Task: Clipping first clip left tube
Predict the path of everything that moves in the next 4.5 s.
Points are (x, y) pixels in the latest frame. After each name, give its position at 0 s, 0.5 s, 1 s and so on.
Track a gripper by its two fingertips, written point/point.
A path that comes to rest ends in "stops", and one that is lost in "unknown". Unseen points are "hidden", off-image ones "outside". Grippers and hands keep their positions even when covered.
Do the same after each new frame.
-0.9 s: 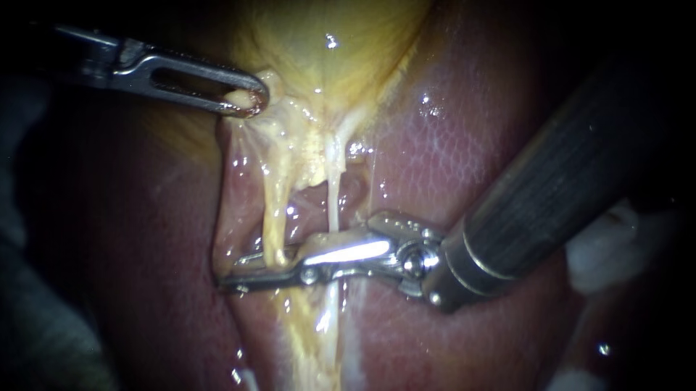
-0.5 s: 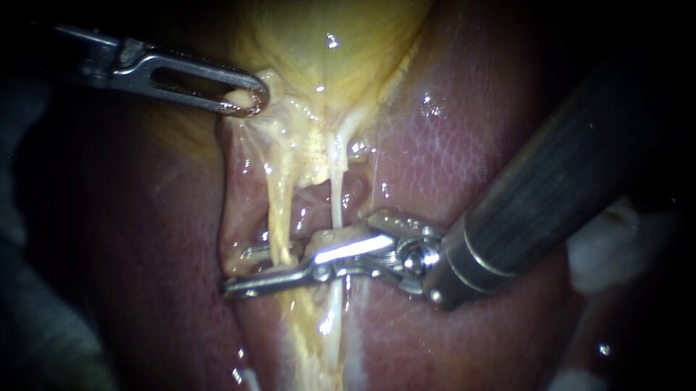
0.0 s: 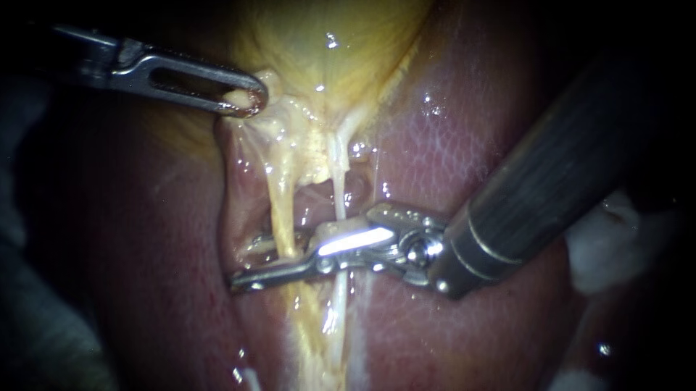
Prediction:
white surgical clip: (275, 254) (299, 241) (305, 244) (308, 248) (303, 256) (287, 267) (277, 277) (274, 290) (270, 303) (269, 306)
yellowish tissue tube: (287, 253) (293, 250) (293, 250) (292, 252) (290, 255) (285, 258) (282, 260) (280, 262) stops
right gripper: (231, 282)/(244, 245) (260, 275)/(272, 231) (265, 278)/(275, 236) (267, 284)/(276, 242) (264, 294)/(267, 251) (251, 306)/(248, 260) (243, 317)/(238, 270) (241, 330)/(234, 284) (236, 338)/(229, 299) (232, 332)/(227, 305)

